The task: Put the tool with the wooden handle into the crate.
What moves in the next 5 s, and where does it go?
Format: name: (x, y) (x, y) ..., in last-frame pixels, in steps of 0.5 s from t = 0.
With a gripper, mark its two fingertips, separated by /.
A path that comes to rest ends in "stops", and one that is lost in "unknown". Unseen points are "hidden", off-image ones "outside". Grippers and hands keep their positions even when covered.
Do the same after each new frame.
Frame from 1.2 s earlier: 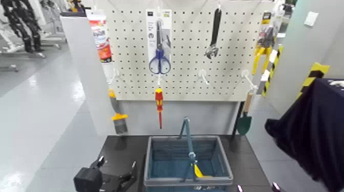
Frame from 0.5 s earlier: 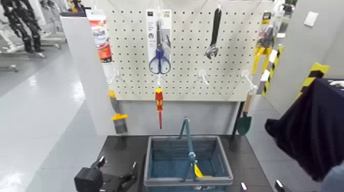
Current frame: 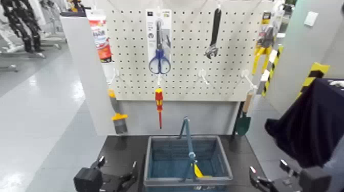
right gripper: (251, 168)/(282, 161) (256, 151)/(285, 143) (261, 138)/(287, 129) (260, 129)/(284, 120) (254, 123)/(276, 113) (247, 117)/(268, 108) (241, 111)/(259, 104) (240, 107)/(253, 104) (240, 105)/(250, 104) (240, 104)/(249, 102) (242, 99)/(251, 98)

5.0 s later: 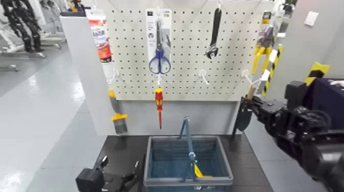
green trowel with wooden handle: (246, 110) (245, 107) (233, 119) (219, 135) (210, 144) (206, 149) (201, 157) stops
right gripper: (242, 99)/(251, 98) (242, 94)/(251, 93) (231, 107)/(239, 105) (217, 123)/(225, 121) (208, 132)/(216, 130) (202, 136)/(210, 134) (204, 135)/(221, 130) (215, 133)/(240, 126) (224, 140)/(253, 132) (228, 157)/(259, 151) (231, 174)/(266, 170)

